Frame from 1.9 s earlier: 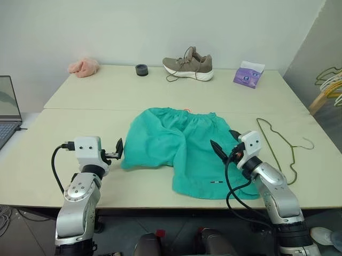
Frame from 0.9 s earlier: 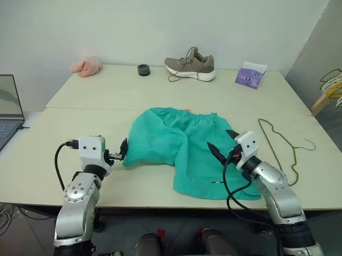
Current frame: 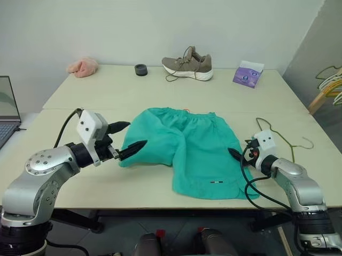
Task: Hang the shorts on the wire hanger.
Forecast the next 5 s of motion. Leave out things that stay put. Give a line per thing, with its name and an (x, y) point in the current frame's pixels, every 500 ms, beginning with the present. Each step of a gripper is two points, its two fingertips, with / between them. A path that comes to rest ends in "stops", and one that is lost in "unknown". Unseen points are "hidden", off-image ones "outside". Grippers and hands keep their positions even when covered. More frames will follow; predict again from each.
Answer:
teal shorts: (188, 150) (177, 153) (157, 148) (153, 152) (150, 154) (150, 154) (152, 149) (158, 150) (164, 151) stops
green wire hanger: (283, 148) (278, 146) (282, 147) (278, 146) (275, 144) stops
left gripper: (130, 123)/(148, 141) (132, 124)/(148, 141) (135, 124)/(150, 141) (151, 144)/(163, 163) (141, 143)/(154, 161) (139, 142)/(152, 160) (143, 141)/(157, 161) (150, 153)/(162, 174) (157, 164)/(167, 187) (166, 169)/(177, 190) (169, 172)/(179, 190)
right gripper: (245, 140)/(228, 148) (220, 163)/(209, 171) (181, 157)/(174, 167) (189, 164)/(189, 191) (206, 123)/(205, 142) (185, 124)/(190, 139) (190, 119)/(192, 123) (189, 128)/(191, 132) (189, 137)/(190, 141) (186, 134)/(187, 138) (185, 134)/(186, 137)

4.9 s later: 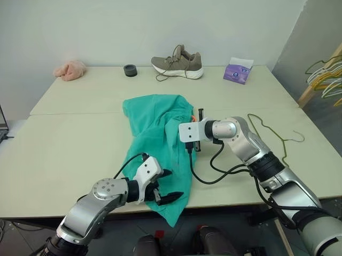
teal shorts: (161, 152) (163, 148) (165, 145) (165, 148) (166, 148) (164, 143) (165, 94) (156, 80) (161, 124) (164, 152) (166, 156)
green wire hanger: (275, 144) (276, 144) (277, 144) (277, 144) (279, 145) (279, 145) (278, 142) (270, 139) (271, 141) (271, 142) (273, 143)
left gripper: (173, 173)/(184, 193) (152, 166)/(159, 178) (132, 160)/(134, 163) (128, 168)/(129, 170) (125, 171)/(127, 173) (127, 135)/(128, 138) (115, 55)/(117, 58) (96, 57)/(97, 60) (109, 150)/(111, 153) (115, 202)/(116, 208) (115, 184)/(117, 205)
right gripper: (183, 131)/(184, 134) (193, 145)/(193, 148) (202, 160)/(202, 163) (201, 163)/(204, 167) (206, 159)/(209, 163) (199, 146)/(199, 148) (199, 68)/(200, 70) (197, 83)/(198, 86) (200, 144)/(203, 146) (200, 175)/(209, 184) (195, 173)/(207, 198)

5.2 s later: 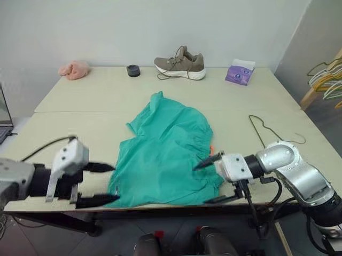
teal shorts: (167, 156) (163, 158) (159, 159) (158, 160) stops
green wire hanger: (275, 144) (271, 143) (268, 142) (255, 137) (228, 126) (200, 115) (181, 113) (174, 115) (175, 117) (170, 114) (172, 120)
left gripper: (116, 169)/(120, 197) (137, 152)/(142, 180) (158, 136)/(163, 164) (161, 126)/(167, 152) (150, 121)/(158, 143) (139, 116)/(149, 134) (146, 132)/(153, 148) (153, 141)/(157, 149) (155, 145)/(157, 148) (151, 143)/(153, 145) (149, 146)/(150, 148)
right gripper: (192, 170)/(204, 202) (230, 157)/(229, 178) (268, 145)/(255, 153) (270, 135)/(256, 138) (240, 120)/(233, 123) (210, 106)/(209, 109) (191, 100)/(191, 102) (183, 101)/(184, 103) (184, 107)/(184, 115) (202, 98)/(196, 130) (213, 104)/(206, 132)

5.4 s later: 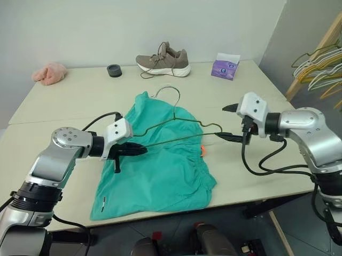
teal shorts: (156, 160) (156, 160) (156, 160) (156, 160) (154, 160) (148, 162) (144, 163) (144, 163) (143, 162) (144, 160) (144, 157)
green wire hanger: (174, 124) (177, 127) (177, 129) (185, 130) (218, 135) (248, 154) (233, 152) (237, 152) (226, 148) (212, 143) (197, 137)
left gripper: (146, 148)/(148, 151) (147, 146)/(148, 149) (146, 145)/(148, 148) (144, 134)/(148, 146) (125, 123)/(132, 134) (142, 146)/(147, 157) (141, 146)/(146, 157) (138, 147)/(143, 158) (136, 146)/(141, 157) (134, 145)/(139, 156) (133, 145)/(139, 157)
right gripper: (222, 109)/(214, 133) (207, 129)/(204, 146) (202, 141)/(201, 148) (207, 150)/(206, 153) (234, 161)/(234, 164) (258, 186)/(257, 189) (242, 186)/(242, 188) (244, 185)/(244, 187) (234, 181)/(234, 182) (220, 173)/(219, 175) (203, 165)/(202, 167)

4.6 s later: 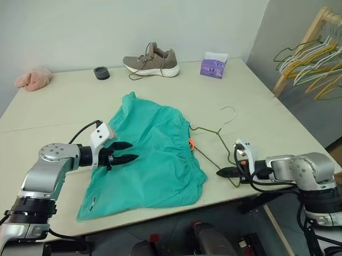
teal shorts: (144, 160) (144, 156) (138, 146) (136, 139) (133, 137) (130, 137) stops
green wire hanger: (209, 142) (194, 135) (186, 133) (181, 125) (167, 117) (156, 117) (158, 122) (159, 127) (160, 128) (156, 115) (151, 102)
left gripper: (133, 145)/(138, 156) (133, 146)/(139, 157) (133, 142)/(139, 152) (122, 119)/(131, 134) (103, 84)/(118, 105) (101, 81)/(115, 105) (113, 102)/(122, 117) (124, 123)/(129, 130) (133, 134)/(135, 136) (132, 126)/(133, 128) (130, 119)/(131, 121)
right gripper: (217, 172)/(216, 173) (199, 164)/(199, 165) (184, 157)/(184, 159) (182, 147)/(181, 149) (177, 140)/(176, 142) (174, 137)/(173, 140) (179, 136)/(177, 143) (184, 135)/(182, 146) (191, 134)/(189, 152) (182, 138)/(179, 148) (173, 142)/(169, 145)

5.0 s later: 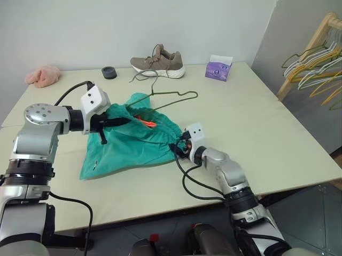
teal shorts: (130, 139) (134, 141) (140, 146) (143, 149) (143, 149) (146, 151) (149, 153) (152, 154) (154, 154) (155, 154) (160, 150)
green wire hanger: (151, 102) (150, 107) (148, 112) (146, 121) (145, 124) (147, 131) (151, 137) (156, 139) (160, 141) (162, 143) (170, 129)
left gripper: (130, 119)/(131, 121) (127, 126)/(129, 127) (124, 134)/(125, 136) (121, 143)/(123, 145) (119, 144)/(121, 145) (119, 149)/(121, 150) (122, 153)/(123, 154) (129, 156)/(131, 157) (132, 157)/(134, 158) (134, 155)/(136, 157) (112, 110)/(121, 127)
right gripper: (173, 142)/(169, 145) (181, 138)/(179, 140) (193, 134)/(191, 136) (197, 134)/(195, 135) (200, 134)/(198, 136) (201, 135)/(200, 138) (201, 136)/(198, 143) (204, 132)/(197, 150) (193, 135)/(187, 152) (188, 146)/(185, 149) (196, 144)/(194, 147)

